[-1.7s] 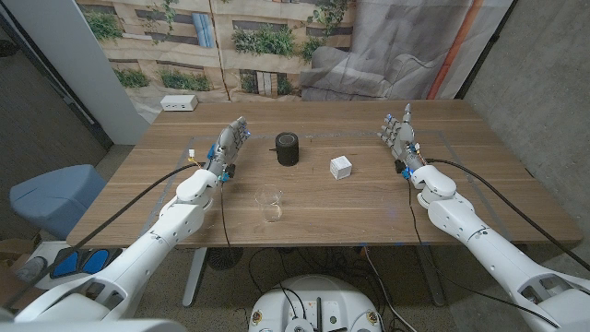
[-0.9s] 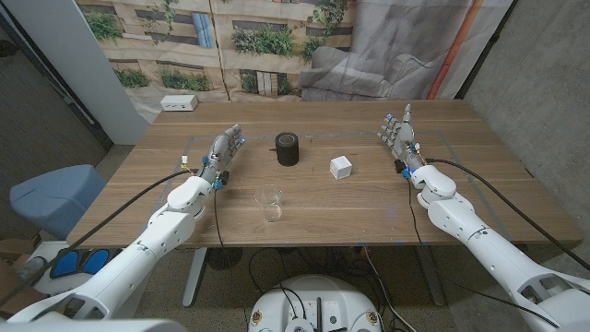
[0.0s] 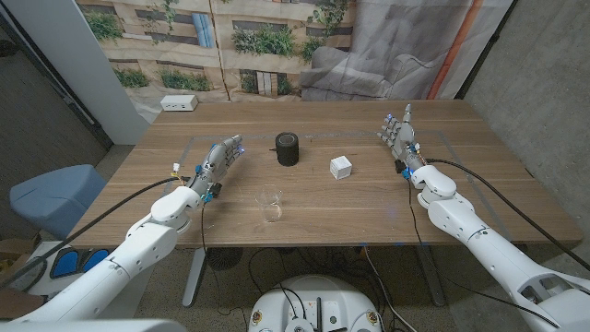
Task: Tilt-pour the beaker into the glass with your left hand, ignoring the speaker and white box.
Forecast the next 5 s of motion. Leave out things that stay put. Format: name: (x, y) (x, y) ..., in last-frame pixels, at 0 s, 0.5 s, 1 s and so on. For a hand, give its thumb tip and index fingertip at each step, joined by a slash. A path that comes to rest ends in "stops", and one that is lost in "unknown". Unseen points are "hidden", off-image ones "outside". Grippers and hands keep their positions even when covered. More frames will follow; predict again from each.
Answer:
left robot hand: (239, 136)/(241, 140) (235, 140)/(237, 141) (232, 145)/(235, 143) (234, 154)/(238, 151) (237, 163)/(243, 159) (235, 179)/(243, 164) (238, 192)/(248, 168) (242, 202)/(253, 172) (248, 208)/(258, 175) (253, 213)/(262, 177) (258, 216)/(265, 179)

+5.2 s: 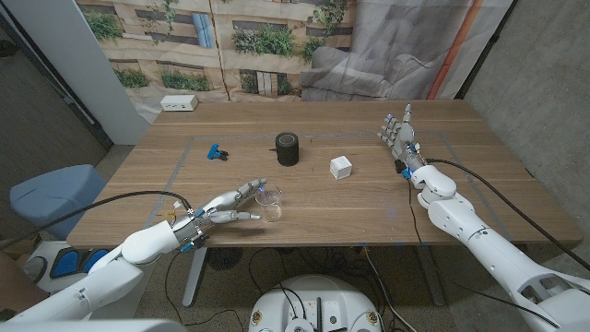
clear glass beaker: (270, 203) (270, 203) (270, 203) (270, 203) (269, 203) (269, 202) (269, 196) (267, 186) (266, 179) (266, 175) (267, 171)
left robot hand: (260, 218)/(266, 180) (265, 217)/(270, 180) (271, 217)/(274, 180) (274, 216)/(277, 184) (278, 214)/(281, 188) (279, 213)/(280, 189) (280, 210)/(279, 184) (280, 200)/(276, 174) (279, 194)/(273, 166) (280, 191)/(273, 161) (280, 188)/(274, 158)

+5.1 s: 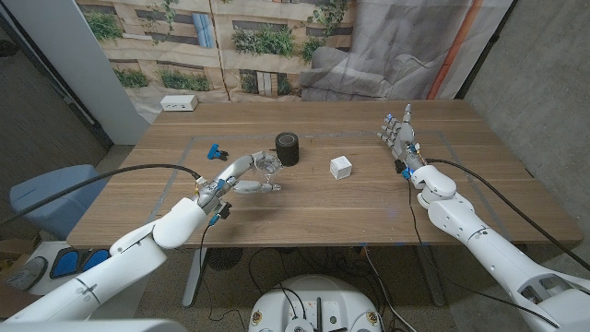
clear glass beaker: (267, 171) (269, 167) (272, 167) (275, 168) (277, 171) (279, 173) (279, 175) stops
left robot hand: (280, 187)/(275, 157) (280, 185)/(277, 154) (279, 188)/(280, 156) (278, 191)/(283, 160) (277, 192)/(285, 164) (274, 191)/(287, 167) (273, 191)/(288, 169) (273, 192)/(289, 172) (272, 190)/(289, 174) (267, 188)/(288, 175) (265, 187)/(287, 176)

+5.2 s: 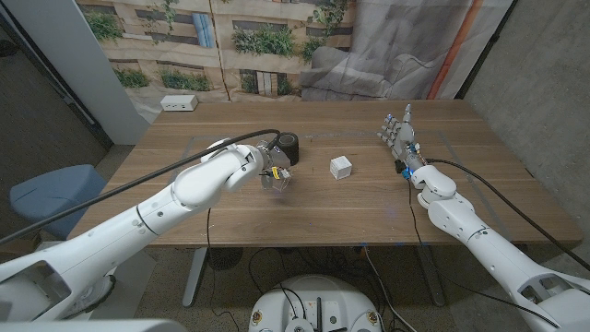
left robot hand: (265, 187)/(287, 176) (268, 187)/(289, 174) (272, 186)/(289, 172) (275, 187)/(287, 166) (277, 187)/(284, 161) (281, 188)/(281, 157) (286, 189)/(279, 159) (286, 188)/(279, 163) (286, 188)/(277, 166) stops

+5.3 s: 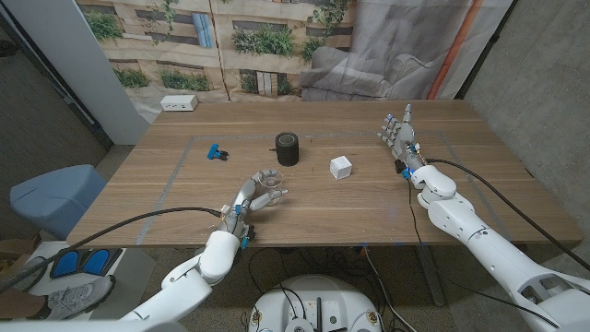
left robot hand: (287, 191)/(276, 172) (286, 191)/(275, 172) (286, 191)/(273, 171) (285, 190)/(272, 171) (285, 192)/(270, 171) (284, 193)/(266, 168) (281, 194)/(262, 166) (277, 189)/(260, 162) (273, 182)/(258, 156) (267, 170)/(255, 150) (260, 156)/(251, 143)

